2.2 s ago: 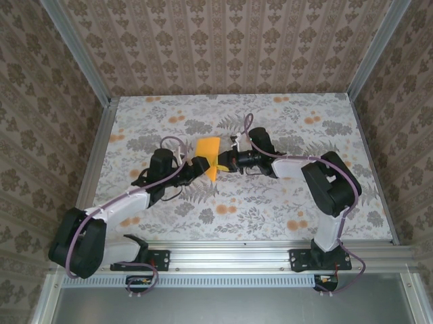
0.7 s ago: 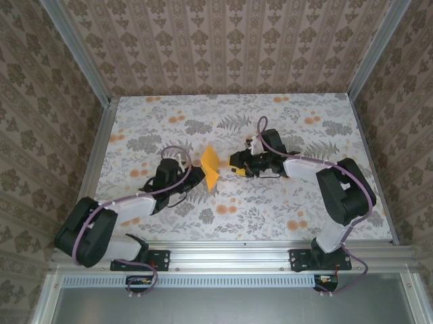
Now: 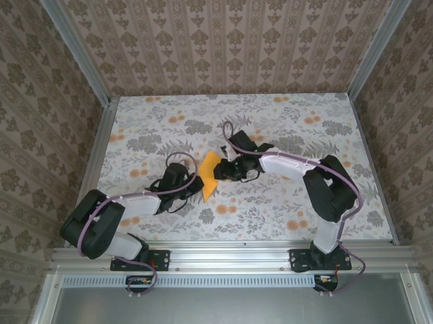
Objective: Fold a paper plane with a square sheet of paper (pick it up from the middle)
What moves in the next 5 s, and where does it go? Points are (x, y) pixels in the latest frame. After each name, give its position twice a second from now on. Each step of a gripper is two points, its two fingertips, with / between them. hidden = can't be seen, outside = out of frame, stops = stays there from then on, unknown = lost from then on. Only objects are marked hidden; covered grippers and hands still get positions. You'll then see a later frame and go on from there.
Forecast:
orange folded paper: (210, 173) (208, 174) (208, 173) (214, 164) (218, 156) (213, 156) (206, 166) (208, 173) (213, 177) stops
robot's left gripper: (201, 182)/(202, 182) (198, 183)/(198, 183) (200, 184)/(200, 184) (209, 169)/(209, 168) (214, 160)/(214, 160) (206, 165)/(206, 165) (198, 176)/(198, 176) (202, 182)/(202, 182) (206, 184)/(206, 184) (208, 184)/(210, 183) (211, 190)/(211, 190)
robot's right gripper: (215, 178)/(221, 178) (208, 183)/(211, 184) (208, 183)/(211, 183) (223, 163)/(227, 164) (236, 163)/(242, 165) (239, 167)/(246, 168) (216, 170)/(221, 170) (208, 178)/(212, 179) (214, 182)/(217, 182) stops

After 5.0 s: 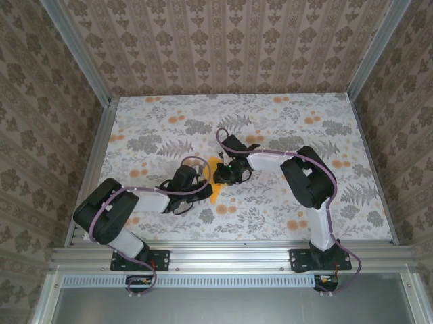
orange folded paper: (214, 178) (217, 178) (219, 178) (221, 178) (221, 178) (222, 178) (225, 178) (226, 178) stops
robot's left gripper: (211, 189)/(211, 189) (212, 190)/(212, 190) (212, 190)/(212, 190) (212, 190)/(213, 190) (212, 190)/(214, 191) (213, 193)/(214, 193) (213, 193)/(213, 194) (213, 193)/(214, 194) (212, 193)/(213, 193) (206, 191)/(216, 197) (196, 188)/(208, 189)
robot's right gripper: (216, 183)/(219, 183) (219, 178)/(221, 179) (219, 181)/(221, 181) (219, 185)/(221, 186) (220, 186)/(222, 186) (219, 185)/(222, 186) (221, 170)/(228, 177) (213, 172)/(220, 179) (220, 178)/(223, 181) (224, 180)/(224, 180) (223, 177)/(223, 177)

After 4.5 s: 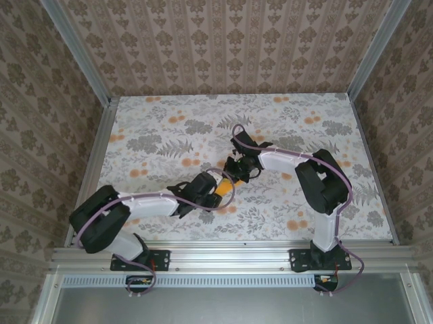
robot's left gripper: (206, 191)/(216, 197) (196, 188)/(208, 189) (201, 193)/(210, 192) (212, 190)/(219, 191) (213, 190)/(218, 192) (215, 193)/(219, 195) (212, 193)/(216, 195) stops
robot's right gripper: (224, 180)/(224, 180) (223, 177)/(223, 177) (225, 178)/(226, 179) (226, 178)/(227, 179) (226, 178)/(227, 178) (227, 178)/(228, 178) (228, 178)/(228, 178) (228, 178)/(228, 178) (227, 178)/(228, 178) (223, 175)/(229, 179) (226, 175)/(235, 182)

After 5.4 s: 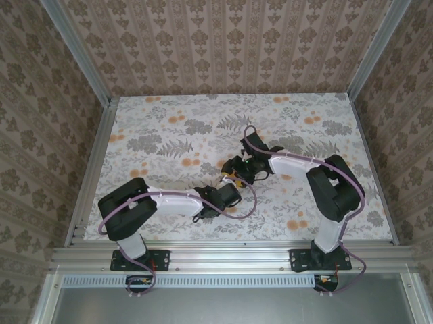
robot's left gripper: (213, 195)/(213, 195) (214, 195)/(214, 195) (214, 195)/(214, 195) (214, 195)/(214, 195) (210, 194)/(215, 199) (203, 190)/(214, 194) (209, 190)/(214, 189) (213, 191)/(218, 190) (220, 191)/(222, 190) (221, 192)/(224, 192) (222, 193)/(225, 193)
robot's right gripper: (223, 174)/(232, 182) (221, 178)/(230, 185) (221, 178)/(228, 184) (225, 182)/(226, 183) stops

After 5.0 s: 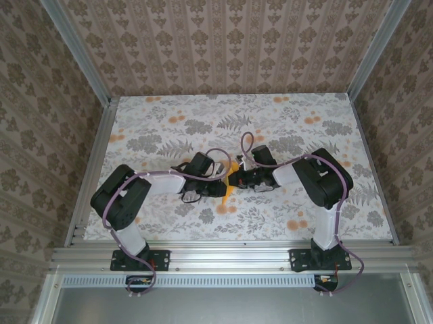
robot's left gripper: (222, 193)/(225, 193) (223, 191)/(226, 191) (226, 194)/(227, 194) (227, 194)/(228, 194) (226, 194)/(229, 194) (226, 197)/(228, 196) (227, 198)/(230, 197) (230, 199)/(232, 199) (229, 202)/(231, 202) (226, 209)/(228, 209) (218, 197)/(219, 196)

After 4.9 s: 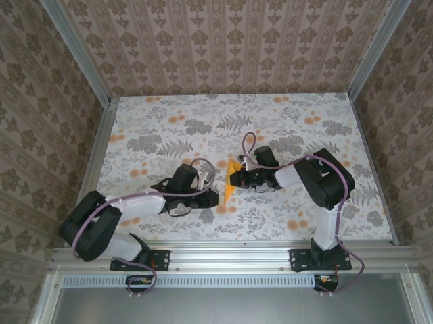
robot's left gripper: (218, 202)/(219, 202) (225, 191)/(225, 191) (227, 193)/(227, 193) (228, 194)/(228, 194) (229, 195)/(229, 195) (230, 195)/(230, 195) (229, 194)/(231, 194) (233, 188)/(234, 187) (230, 190)/(231, 190) stops
robot's right gripper: (228, 182)/(228, 183) (228, 182)/(228, 182) (228, 182)/(228, 182) (230, 181)/(231, 181) (234, 174)/(238, 176) (240, 179)/(240, 179) (240, 180)/(241, 180) (238, 178)/(240, 179) (236, 177)/(239, 178) (234, 166)/(235, 166) (227, 176)/(227, 176)

